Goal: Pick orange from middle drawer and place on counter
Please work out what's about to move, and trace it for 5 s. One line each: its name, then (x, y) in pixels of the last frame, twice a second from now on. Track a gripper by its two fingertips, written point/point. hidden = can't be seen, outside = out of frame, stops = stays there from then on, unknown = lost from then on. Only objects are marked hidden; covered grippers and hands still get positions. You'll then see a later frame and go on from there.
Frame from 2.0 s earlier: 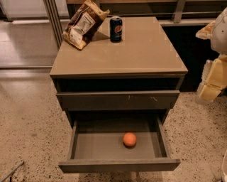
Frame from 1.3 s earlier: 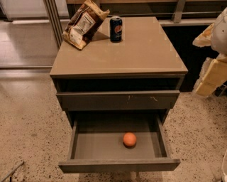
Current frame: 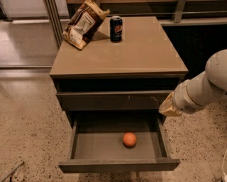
robot gripper with yellow fingers: (159, 112)/(160, 108) (154, 119)/(155, 115) (151, 124)/(152, 122) (146, 133)/(146, 130) (138, 139)/(139, 136) (137, 139)/(139, 136) (137, 139)/(138, 136) (135, 141)/(138, 132) (133, 147)/(139, 124) (131, 148)/(137, 125) (129, 149)/(135, 126)

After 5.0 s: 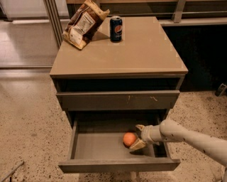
orange: (130, 139) (130, 139) (129, 138) (128, 137) (128, 130) (127, 124) (127, 123) (127, 116) (125, 99) (122, 75) (122, 70)
robot gripper with yellow fingers: (129, 149)/(135, 126) (129, 150)/(133, 129) (128, 146)/(132, 131) (128, 145)/(130, 130) (128, 138)/(129, 123) (128, 132)/(129, 116) (128, 132)/(129, 116) (128, 125)/(129, 107) (126, 109)/(127, 90) (122, 86)/(125, 65) (121, 81)/(124, 60)

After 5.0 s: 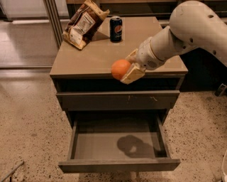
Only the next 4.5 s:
orange: (122, 70) (126, 55) (128, 48) (130, 47) (130, 49) (130, 51) (129, 53) stops
robot gripper with yellow fingers: (121, 81)/(124, 60) (124, 66)/(129, 46) (126, 59)/(132, 40) (126, 57)/(134, 40) (126, 59)/(134, 42) (126, 60)/(135, 45) (126, 61)/(134, 47) stops

